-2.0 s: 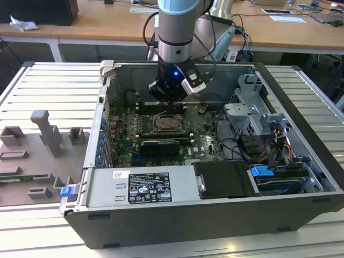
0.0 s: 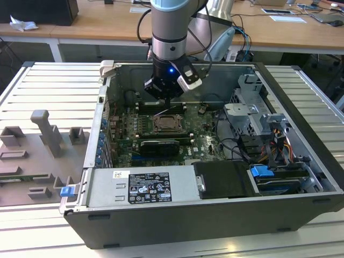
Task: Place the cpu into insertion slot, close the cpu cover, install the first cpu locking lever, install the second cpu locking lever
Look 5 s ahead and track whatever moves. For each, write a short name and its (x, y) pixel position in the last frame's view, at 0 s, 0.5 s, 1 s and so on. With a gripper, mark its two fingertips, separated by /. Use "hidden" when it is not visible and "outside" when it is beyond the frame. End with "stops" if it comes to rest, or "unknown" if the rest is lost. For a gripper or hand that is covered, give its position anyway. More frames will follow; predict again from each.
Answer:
gripper: (167, 108)/(167, 108) (167, 107)/(167, 107) (167, 107)/(167, 108) (167, 108)/(167, 108) (168, 107)/(168, 107) (169, 107)/(169, 107) (170, 107)/(169, 107) (170, 108)/(170, 108) (171, 111)/(171, 111) stops

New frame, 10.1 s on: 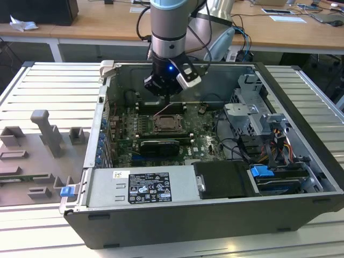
gripper: (167, 105)/(167, 105) (165, 105)/(165, 105) (164, 105)/(164, 105) (165, 105)/(165, 105) (168, 106)/(168, 107) (170, 107)/(170, 107) (170, 108)/(169, 108) (170, 109)/(170, 109) (171, 111)/(171, 111) (171, 112)/(171, 112) (172, 113)/(172, 113)

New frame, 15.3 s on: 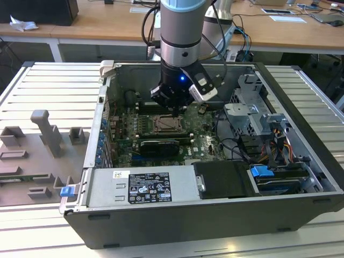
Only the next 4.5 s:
gripper: (176, 115)/(175, 115) (176, 118)/(176, 118) (175, 121)/(175, 121) (174, 122)/(174, 123) (173, 123)/(173, 123) (170, 125)/(170, 125) (166, 126)/(166, 126) (161, 128)/(161, 128) (160, 130)/(159, 130) (158, 131)/(158, 131)

